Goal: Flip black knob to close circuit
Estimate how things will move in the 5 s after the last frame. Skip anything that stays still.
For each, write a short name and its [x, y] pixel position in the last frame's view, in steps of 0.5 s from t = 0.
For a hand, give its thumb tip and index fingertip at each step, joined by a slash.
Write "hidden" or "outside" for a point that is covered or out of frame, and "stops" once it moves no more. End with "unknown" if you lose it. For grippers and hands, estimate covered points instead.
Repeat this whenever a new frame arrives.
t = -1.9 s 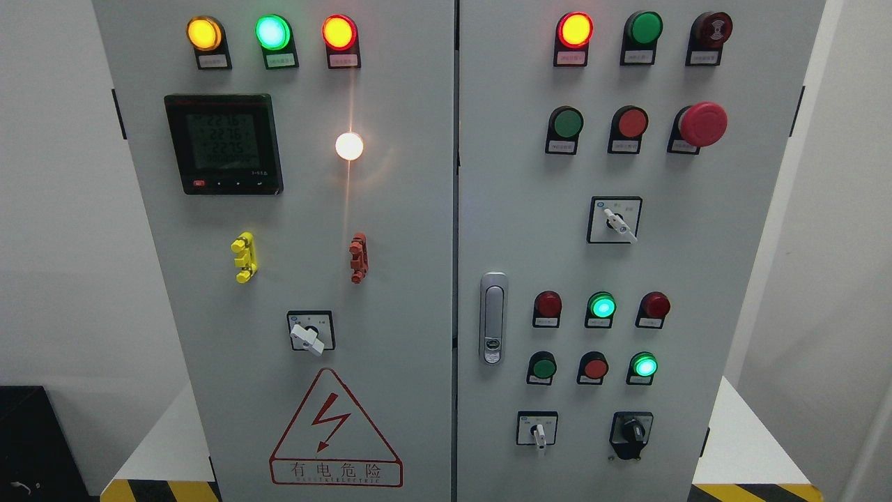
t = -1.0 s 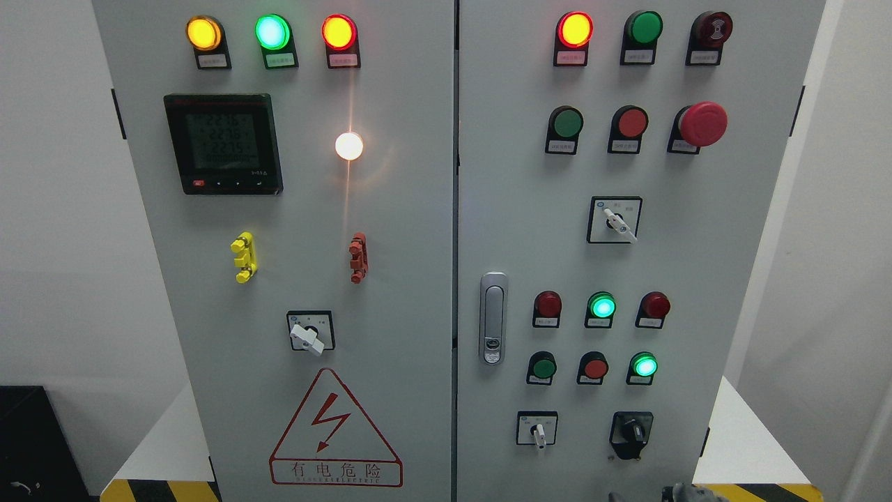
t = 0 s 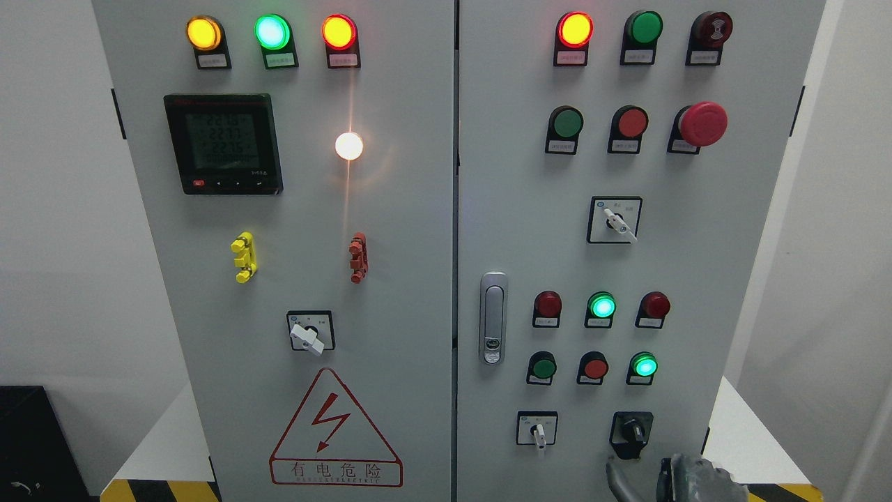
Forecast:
grey robot hand: [610, 462]/[663, 469] [608, 457]/[662, 462] [609, 452]/[663, 458] [611, 450]/[665, 456] [614, 447]/[667, 453] [618, 446]/[675, 451] [625, 448]/[684, 450] [634, 451]/[690, 450] stops

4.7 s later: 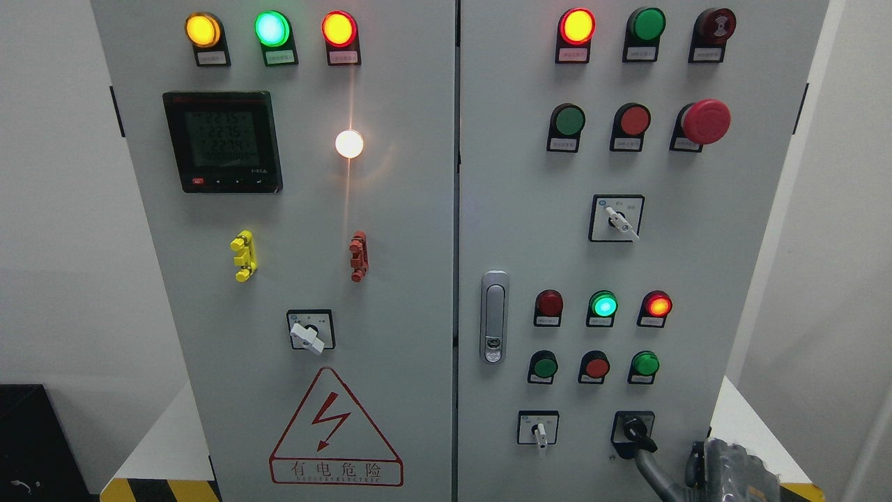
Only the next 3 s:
grey robot hand: [641, 452]/[697, 449] [630, 454]/[686, 454] [615, 460]/[669, 463] [601, 477]/[656, 480] outside outside [645, 491]/[697, 501]

